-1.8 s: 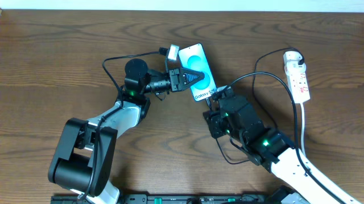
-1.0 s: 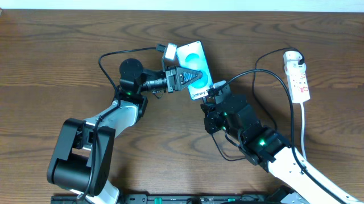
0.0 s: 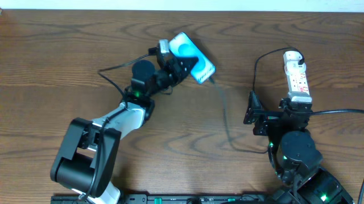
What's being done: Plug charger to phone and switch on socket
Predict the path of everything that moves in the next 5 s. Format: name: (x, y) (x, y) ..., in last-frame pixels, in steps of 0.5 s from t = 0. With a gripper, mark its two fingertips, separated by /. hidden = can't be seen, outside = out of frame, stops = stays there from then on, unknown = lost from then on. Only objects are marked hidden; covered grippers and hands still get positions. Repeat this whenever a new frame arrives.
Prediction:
Galaxy smartphone with blue screen: (192, 58) (207, 78) (212, 95) (212, 93) (211, 90) (211, 93) (211, 95) stops
black charging cable: (257, 102) (259, 109) (259, 115) stops
robot's left gripper: (198, 58)/(198, 58) (226, 66)/(226, 66) (216, 106)/(216, 106) (217, 94)/(219, 94) (217, 94)/(218, 95) (216, 100)/(217, 100) (214, 99)/(216, 99) (212, 98)/(218, 99) (208, 97)/(220, 98) (204, 95)/(218, 97) (203, 94)/(220, 96)
robot's right gripper: (253, 93)/(288, 95) (279, 93)/(317, 104) (273, 98)/(308, 108) (272, 102)/(308, 111) stops

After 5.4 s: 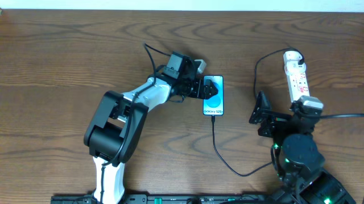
robot's left gripper: (202, 91)/(219, 94) (130, 55)/(152, 52) (91, 96)/(123, 97) (77, 114)/(111, 111) (77, 114)/(111, 111) (77, 114)/(111, 111) (77, 114)/(111, 111) (77, 114)/(111, 111) (77, 114)/(111, 111) (77, 114)/(111, 111) (70, 129)/(107, 128)
robot's right gripper: (261, 93)/(296, 100) (239, 92)/(273, 96) (273, 98)/(298, 114) (293, 99)/(293, 100) (310, 84)/(310, 84) (307, 74)/(307, 74) (303, 74)/(303, 74) (303, 74)/(303, 74) (304, 73)/(304, 73) (301, 75)/(301, 75) (358, 31)/(358, 31)

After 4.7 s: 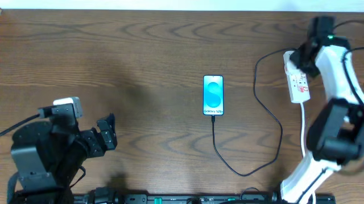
robot's left gripper: (77, 115)/(111, 112) (64, 145)/(105, 146) (71, 176)/(110, 184) (76, 200)/outside (68, 166)/(109, 173) (96, 112)/(127, 117) (93, 114)/(123, 116) (93, 115)/(122, 116) (95, 115)/(125, 116) stops
robot's right gripper: (303, 66)/(303, 66) outside outside (358, 35)/(359, 36) outside outside outside outside outside outside outside

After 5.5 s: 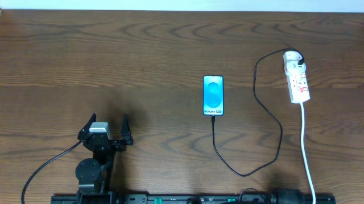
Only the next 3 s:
robot's right gripper: outside (335, 139)/outside (299, 107)/(327, 112) (272, 114)/(302, 118) stops

